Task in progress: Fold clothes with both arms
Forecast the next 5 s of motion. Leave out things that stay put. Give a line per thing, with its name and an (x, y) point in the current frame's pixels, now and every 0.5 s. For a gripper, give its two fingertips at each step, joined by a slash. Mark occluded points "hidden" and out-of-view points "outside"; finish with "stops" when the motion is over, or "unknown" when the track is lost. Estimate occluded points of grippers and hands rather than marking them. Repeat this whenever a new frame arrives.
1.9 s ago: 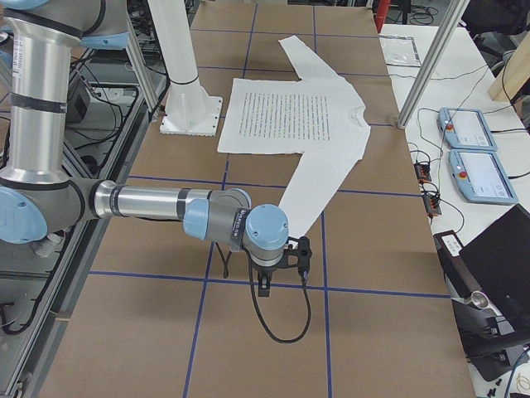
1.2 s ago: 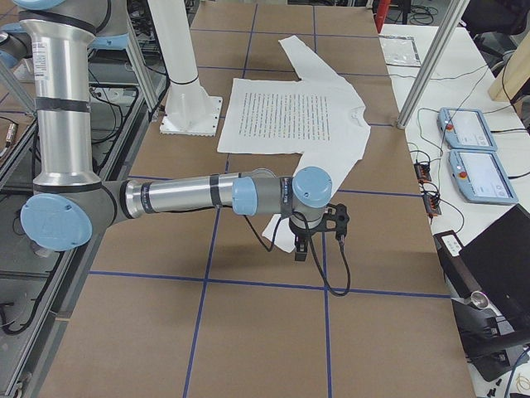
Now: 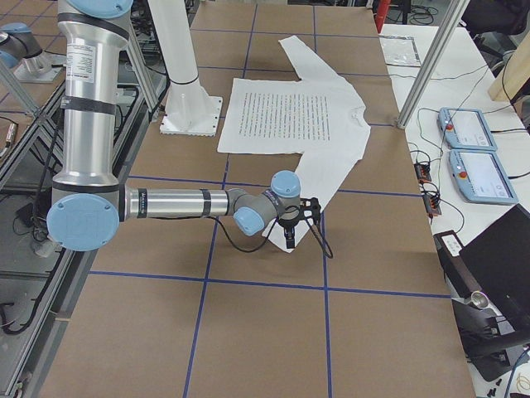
white long-sleeve printed shirt: (306, 126) (306, 126) (306, 126) (305, 126) (305, 124) (304, 122) (303, 120) (302, 116) (299, 114) stops
robot's right gripper: (288, 223)/(290, 245) (286, 232)/(288, 254) (288, 236)/(290, 256) (288, 242)/(289, 250) (289, 237)/(289, 238) (298, 194)/(298, 195) (323, 139)/(323, 139) (341, 80)/(341, 81) (327, 58)/(327, 59) (318, 66)/(318, 66) (308, 62)/(308, 62)

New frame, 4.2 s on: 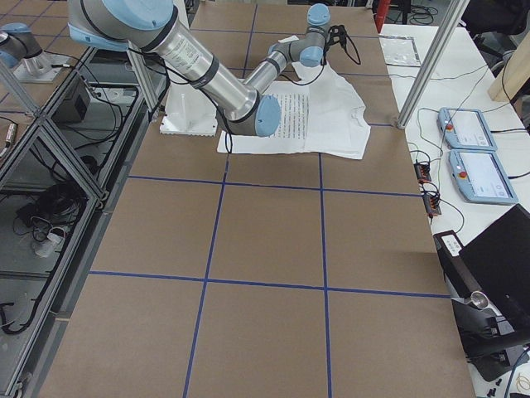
robot's left gripper: outside outside outside outside outside outside/(310, 4) (300, 15)/(301, 21) (292, 28)/(295, 34) (290, 31)/(292, 38) stops
robot's right gripper: (323, 62)/(323, 62) (312, 63)/(312, 63) (308, 63)/(308, 64) (311, 61)/(311, 62) (310, 54)/(312, 67) (313, 60)/(314, 74) (313, 84)/(314, 97) (304, 111)/(308, 126) (298, 118)/(302, 133) stops

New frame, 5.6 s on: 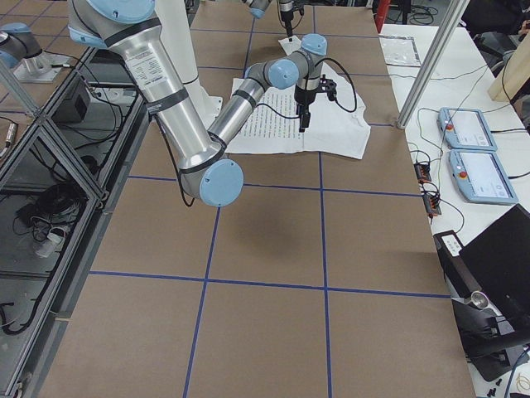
robot's left gripper: (288, 35)/(290, 42) (289, 38)/(290, 42) (289, 40)/(290, 41) (290, 41)/(290, 41) (298, 43)/(298, 43) (312, 50)/(312, 50) (317, 56)/(318, 56) (315, 78)/(315, 78) (310, 103)/(310, 103) (301, 115)/(301, 115) (301, 112)/(305, 116)
robot's right gripper: (298, 116)/(301, 132) (298, 116)/(302, 132) (300, 116)/(303, 132) (299, 118)/(302, 134) (294, 126)/(296, 143) (293, 133)/(295, 150) (291, 139)/(293, 156) (290, 140)/(292, 158) (290, 143)/(291, 161) stops

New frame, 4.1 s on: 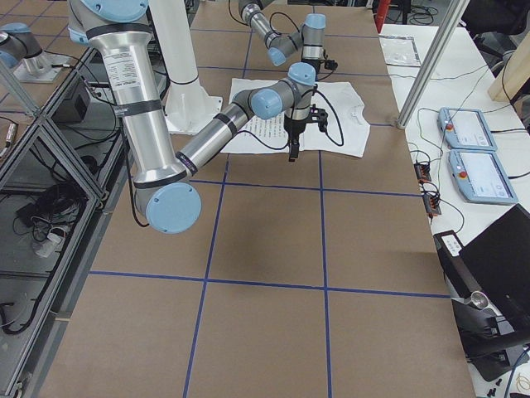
robot's left gripper: (306, 107)/(306, 107) (301, 115)/(303, 117) (302, 111)/(306, 115) (301, 91)/(302, 96) (289, 64)/(286, 70) (281, 54)/(278, 59) stops
robot's right gripper: (290, 144)/(291, 161) (290, 145)/(291, 163) (292, 144)/(293, 162) (288, 136)/(287, 153) (260, 126)/(257, 142) (233, 129)/(229, 143) (228, 134)/(224, 148) (228, 137)/(224, 150) (228, 141)/(224, 153) (227, 144)/(225, 153) (226, 148)/(226, 149)

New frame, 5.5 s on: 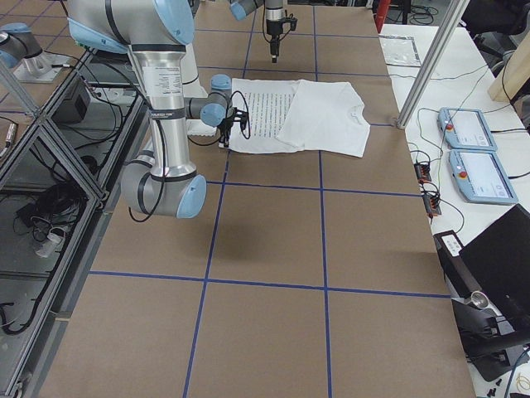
white long-sleeve printed shirt: (295, 117) (295, 117) (295, 117) (296, 117) (296, 117) (296, 117) (296, 117) (296, 116) (297, 115) (291, 114) (284, 112)
robot's left gripper: (276, 58)/(274, 64) (258, 65)/(259, 73) (244, 69)/(246, 78) (236, 74)/(237, 82) (235, 76)/(237, 83) (236, 77)/(237, 84) (236, 80)/(236, 83) (235, 81)/(235, 82) (232, 75)/(232, 75) (227, 60)/(227, 60) (216, 51)/(216, 51)
robot's right gripper: (227, 147)/(226, 147) (228, 141)/(228, 141) (230, 139)/(230, 140) (231, 139)/(231, 139) (232, 139)/(231, 139) (232, 139)/(232, 139) (233, 138)/(233, 138) (234, 137)/(234, 138) (236, 132)/(236, 133) (222, 124)/(222, 124) (210, 112)/(209, 113)

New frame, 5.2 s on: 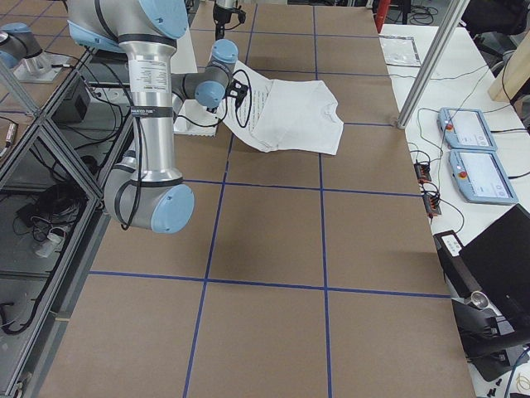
white long-sleeve printed shirt: (282, 112) (288, 113) (295, 114) (299, 115) (302, 115) stops
robot's left gripper: (217, 50)/(217, 50) (238, 44)/(238, 44) (267, 46)/(267, 46) (289, 51)/(289, 51) (305, 59)/(305, 59) (314, 63)/(314, 63) (320, 67)/(321, 68) (322, 69)/(322, 69) (322, 68)/(325, 71) (322, 63)/(328, 70) (321, 59)/(327, 66)
robot's right gripper: (214, 112)/(214, 112) (237, 112)/(236, 113) (274, 108)/(274, 108) (298, 114)/(297, 114) (311, 120)/(311, 121) (324, 125)/(323, 126) (333, 132)/(333, 133) (335, 134)/(335, 135) (332, 135)/(331, 138) (327, 129)/(323, 144) (294, 132)/(290, 148)

